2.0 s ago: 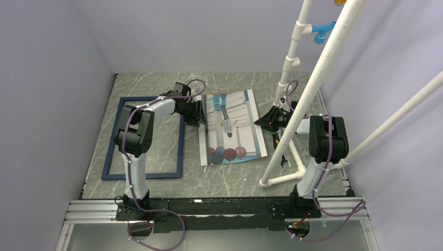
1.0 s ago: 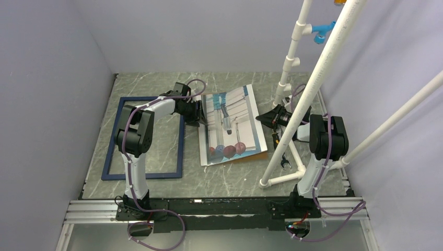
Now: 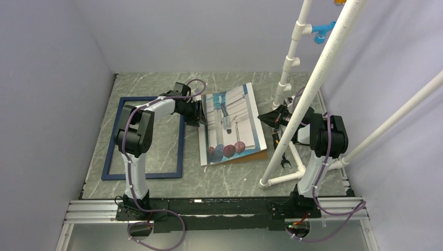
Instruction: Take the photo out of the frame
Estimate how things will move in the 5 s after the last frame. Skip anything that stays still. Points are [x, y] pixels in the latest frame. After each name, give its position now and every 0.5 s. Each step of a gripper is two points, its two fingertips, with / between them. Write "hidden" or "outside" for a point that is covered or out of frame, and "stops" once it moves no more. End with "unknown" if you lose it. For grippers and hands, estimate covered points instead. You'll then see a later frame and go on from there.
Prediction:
robot's left gripper: [199, 126]/[207, 124] [199, 126]/[207, 124] [197, 125]/[208, 123] [197, 129]/[210, 128] [197, 128]/[209, 127] [192, 127]/[206, 126] [190, 127]/[205, 127] [196, 130]/[209, 130] stops
robot's right gripper: [258, 116]/[258, 116] [259, 118]/[259, 118] [260, 117]/[260, 117] [259, 120]/[259, 120] [257, 118]/[257, 118] [255, 121]/[256, 122] [257, 124]/[260, 127] [257, 127]/[263, 130] [256, 127]/[261, 130] [258, 127]/[259, 128] [256, 124]/[259, 127]

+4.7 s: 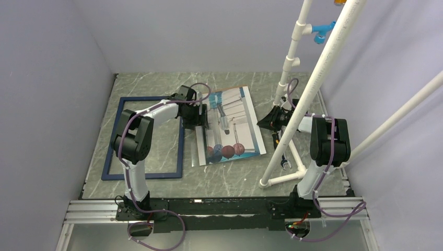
robot's left gripper: [195, 129]/[209, 128] [197, 120]/[212, 120] [186, 149]/[202, 150] [188, 152]/[203, 153] stops
robot's right gripper: [257, 124]/[258, 125] [258, 128]/[263, 133] [260, 142]/[265, 146] [258, 147]/[264, 151] [258, 149]/[263, 153] [259, 152]/[264, 156] [257, 153]/[262, 157] [257, 152]/[262, 157] stops

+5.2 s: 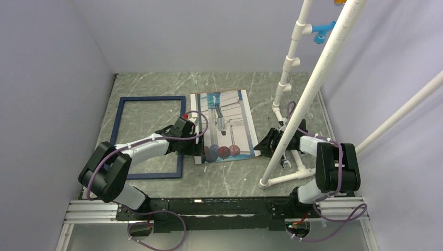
printed photo: [223, 125] [223, 125] [224, 123] [224, 123] [224, 122] [225, 121] [226, 121] [229, 121] [236, 121] [241, 123] [246, 123]
robot's right gripper: [255, 148]/[259, 153] [255, 145]/[255, 146] [256, 140]/[256, 141] [256, 138]/[256, 139] [256, 136]/[257, 137] [258, 134]/[258, 134] [259, 132]/[258, 133] [261, 131]/[261, 131] [268, 129]/[268, 129] [265, 136]/[265, 136] [268, 121]/[268, 121]

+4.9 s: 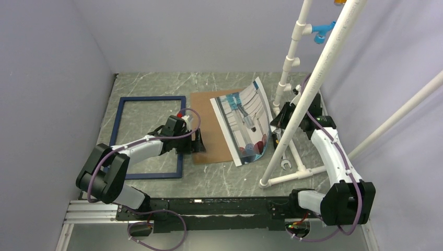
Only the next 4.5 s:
printed photo: [244, 124] [249, 121] [252, 97] [240, 84] [225, 101] [225, 125] stops
robot's left gripper: [191, 152]/[205, 150] [192, 151]/[206, 150] [192, 151]/[206, 150] [193, 151]/[207, 149] [188, 148]/[202, 146] [184, 135]/[199, 130] [187, 133]/[203, 129] [192, 125]/[207, 120] [189, 125]/[205, 121] [157, 105]/[177, 105]
robot's right gripper: [271, 123]/[271, 124] [270, 111]/[270, 111] [261, 78]/[261, 78] [253, 43]/[253, 43] [252, 91]/[252, 91] [261, 126]/[261, 126] [259, 138]/[259, 139] [257, 141]/[258, 142] [263, 133]/[275, 139] [286, 115]/[306, 122]

